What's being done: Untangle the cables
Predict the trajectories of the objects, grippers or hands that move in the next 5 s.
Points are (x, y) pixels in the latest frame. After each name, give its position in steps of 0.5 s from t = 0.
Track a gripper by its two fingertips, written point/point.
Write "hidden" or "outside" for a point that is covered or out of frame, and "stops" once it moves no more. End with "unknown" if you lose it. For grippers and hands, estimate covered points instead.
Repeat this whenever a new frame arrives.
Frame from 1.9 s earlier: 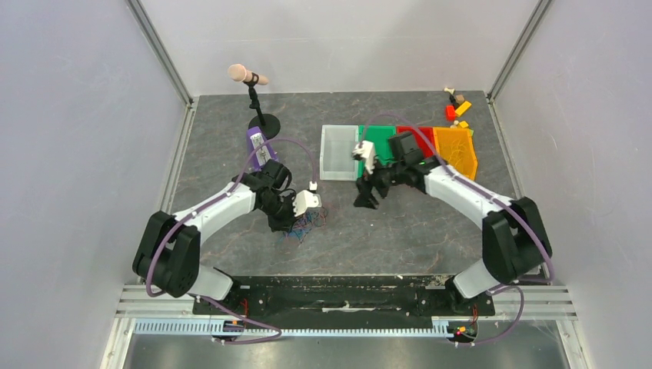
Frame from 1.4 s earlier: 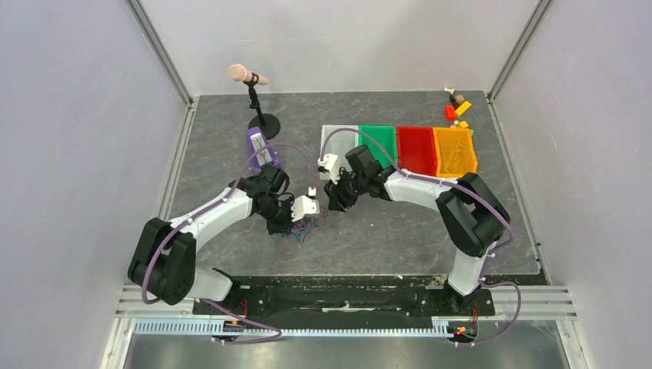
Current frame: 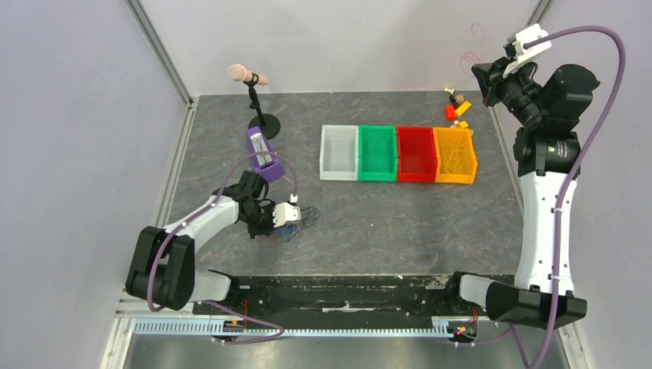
blue cable: (290, 226) (290, 223) (290, 223) (290, 223) (290, 223) (290, 223) (290, 223) (291, 223) (298, 222) (314, 223) (317, 222)
pink cable: (472, 59) (426, 114) (419, 140) (416, 149) (415, 150) (417, 152) (417, 154) (414, 155) stops
long black cable: (302, 218) (302, 217) (302, 217) (302, 217) (302, 217) (302, 217) (302, 217) (302, 217) (307, 216) (321, 216) (325, 217)
red cable: (288, 227) (290, 222) (290, 222) (290, 222) (290, 222) (290, 222) (290, 222) (290, 222) (298, 222) (318, 220) (323, 220)
dark brown cable: (307, 216) (307, 216) (307, 216) (307, 216) (307, 216) (307, 216) (307, 216) (307, 216) (311, 216) (324, 216) (331, 215)
robot's left gripper: (269, 233)/(269, 233) (277, 226)/(277, 226) (279, 225)/(279, 225) (279, 225)/(279, 225) (279, 226)/(279, 226) (279, 226)/(279, 226) (280, 225)/(280, 225) (280, 225)/(280, 225) (284, 224)/(284, 224) (311, 226)/(311, 227) (304, 210)/(308, 222)
robot's right gripper: (475, 65)/(476, 65) (447, 84)/(448, 84) (439, 111)/(439, 111) (438, 116)/(439, 115) (446, 102)/(447, 101) (443, 109)/(444, 109) (416, 128)/(416, 128) (420, 148)/(421, 148) (409, 153)/(422, 147) (387, 167)/(402, 153) (339, 211)/(348, 197)

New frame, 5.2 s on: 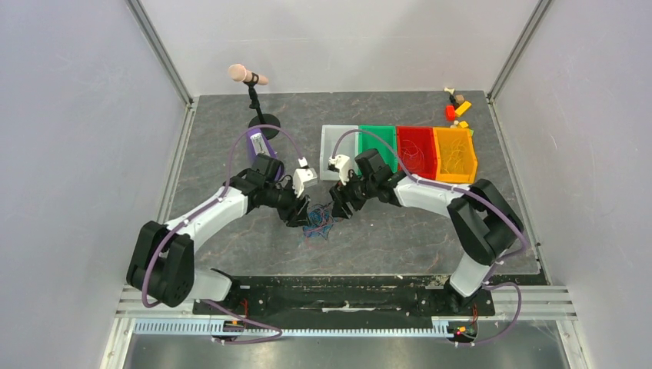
blue cable: (317, 222) (317, 222) (347, 215) (377, 209) (382, 209) (381, 210) (381, 210) (380, 210) (373, 208) (367, 197) (369, 186)
long black cable: (324, 217) (325, 217) (341, 208) (358, 198) (362, 196) (362, 197) (362, 197) (364, 196) (367, 190) (353, 165) (332, 133)
red cable: (321, 221) (323, 220) (342, 212) (360, 205) (362, 203) (361, 204) (361, 204) (359, 203) (360, 200) (357, 189) (353, 176)
dark brown cable: (329, 215) (335, 213) (367, 212) (399, 211) (405, 215) (403, 218) (403, 218) (403, 218) (395, 220) (389, 213) (388, 198)
robot's left gripper: (307, 213)/(312, 224) (307, 226)/(307, 226) (279, 180)/(279, 180) (234, 139)/(234, 139) (274, 157)/(282, 165) (328, 184)/(338, 192) (361, 175)/(372, 178) (368, 175)/(374, 175) (376, 173)/(376, 173) (349, 140)/(349, 140) (311, 98)/(311, 98)
robot's right gripper: (333, 214)/(342, 201) (348, 210)/(348, 210) (391, 209)/(391, 209) (426, 212)/(426, 211) (415, 226)/(420, 220) (403, 208)/(413, 196) (395, 202)/(405, 194) (392, 205)/(404, 197) (386, 207)/(400, 197) (387, 205)/(394, 201) (394, 204)/(399, 201)

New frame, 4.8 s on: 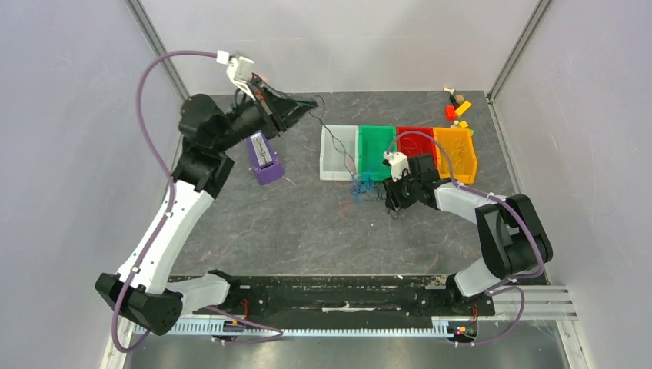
blue cable: (365, 189) (375, 185) (393, 208) (399, 226) (394, 248) stops
long black cable: (338, 143) (324, 120) (302, 104) (275, 115) (307, 144) (336, 184) (350, 199) (367, 200) (376, 206) (379, 199) (417, 125)
red cable: (352, 179) (353, 169) (321, 152) (277, 167) (314, 182) (329, 201) (338, 210) (349, 211) (352, 213) (357, 211) (333, 212)
dark brown cable: (388, 204) (389, 192) (401, 203) (403, 214) (380, 226) stops
robot's left gripper: (318, 103)/(318, 103) (283, 61)/(283, 61) (227, 14)/(227, 14) (257, 57)/(257, 57) (294, 96)/(294, 96) (340, 147)/(340, 147) (349, 152)/(349, 152) (314, 138)/(324, 152) (324, 192)/(330, 208) (330, 200)/(330, 202) (285, 216)/(285, 216)
robot's right gripper: (387, 205)/(395, 200) (402, 204)/(403, 204) (422, 201)/(423, 201) (412, 210)/(414, 208) (381, 180)/(395, 159) (351, 160)/(361, 130) (334, 163)/(337, 146) (361, 162)/(361, 162) (382, 176)/(382, 175) (388, 165)/(389, 164) (456, 71)/(456, 71)

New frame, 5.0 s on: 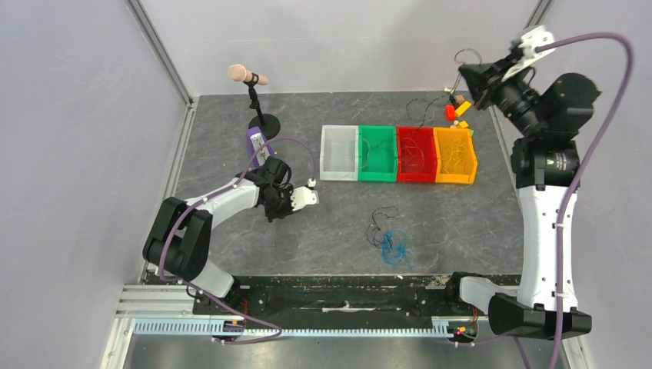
long black cable: (418, 122) (441, 101) (430, 94) (391, 125) (379, 139) (377, 150) stops
red cable: (332, 212) (323, 218) (302, 220) stops
robot's left gripper: (284, 217)/(284, 217) (269, 226)/(269, 226) (274, 218)/(274, 218) (276, 216)/(276, 216) (277, 215)/(277, 215) (278, 214)/(281, 220) (282, 208)/(287, 225) (287, 210)/(290, 229) stops
robot's right gripper: (460, 67)/(460, 66) (470, 46)/(471, 46) (449, 44)/(450, 44) (396, 78)/(397, 78) (385, 96)/(386, 95) (372, 134)/(373, 134) (367, 152)/(378, 142) (378, 149)/(389, 134) (382, 180)/(387, 163) (380, 164)/(381, 160) (374, 160)/(377, 154)

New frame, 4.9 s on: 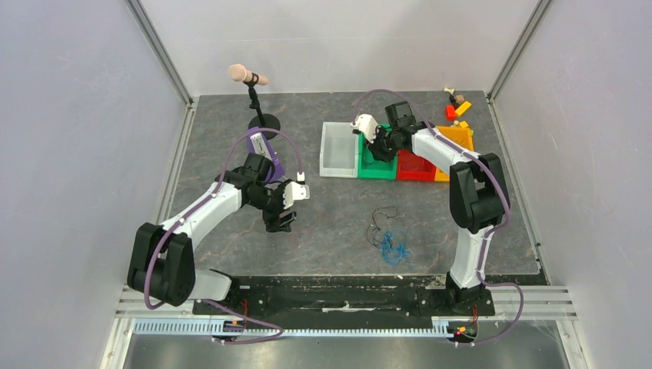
blue cable: (394, 248) (394, 248) (394, 248) (394, 248) (394, 248) (394, 248) (394, 248) (394, 248) (386, 243) (360, 228) (352, 222)
red cable: (301, 219) (301, 219) (296, 223) (297, 226) (309, 208) (325, 174) (337, 151) stops
dark brown cable: (380, 226) (380, 226) (380, 226) (380, 226) (380, 226) (380, 226) (380, 226) (380, 226) (374, 222) (357, 209) (356, 205)
robot's left gripper: (289, 210)/(291, 229) (288, 210)/(288, 230) (277, 201)/(288, 219) (285, 220)/(297, 236) (309, 225)/(309, 225) (346, 136)/(346, 136) (348, 135)/(348, 135) (331, 129)/(346, 138) (305, 167)/(319, 175) (309, 198)/(319, 202) (333, 205)/(343, 209)
robot's right gripper: (375, 158)/(376, 155) (371, 159)/(383, 138) (371, 159)/(385, 138) (378, 164)/(394, 143) (387, 161)/(404, 142) (403, 166)/(422, 151) (410, 179)/(429, 163) (410, 198)/(423, 181) (387, 246)/(390, 228) (356, 212)/(356, 212) (356, 205)/(356, 204)

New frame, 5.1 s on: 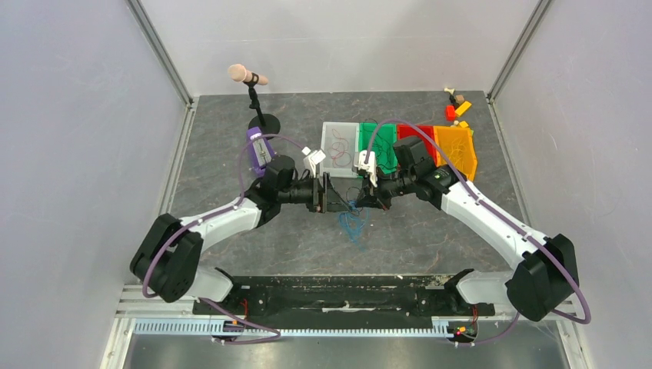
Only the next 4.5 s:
blue cable: (351, 221) (333, 220) (320, 222) (320, 220) (338, 210) (343, 208) (344, 209) (341, 211) (335, 220) (332, 219)
dark brown cable: (357, 206) (354, 204) (340, 205) (338, 202) (374, 188) (388, 183) (392, 193) (391, 202) (387, 204) (386, 205)
robot's left gripper: (342, 208)/(352, 209) (341, 206)/(341, 206) (320, 216)/(320, 216) (306, 212)/(306, 212) (293, 217)/(293, 217) (306, 204)/(316, 218) (327, 201)/(341, 212) (330, 209)/(330, 209) (310, 210)/(318, 220) (298, 198)/(308, 205)
robot's right gripper: (354, 205)/(354, 204) (355, 202)/(355, 202) (379, 196)/(379, 195) (421, 155)/(421, 155) (441, 142)/(442, 142) (434, 170)/(434, 170) (430, 199)/(431, 199) (429, 175)/(443, 159) (358, 151)/(374, 131) (331, 151)/(345, 132)

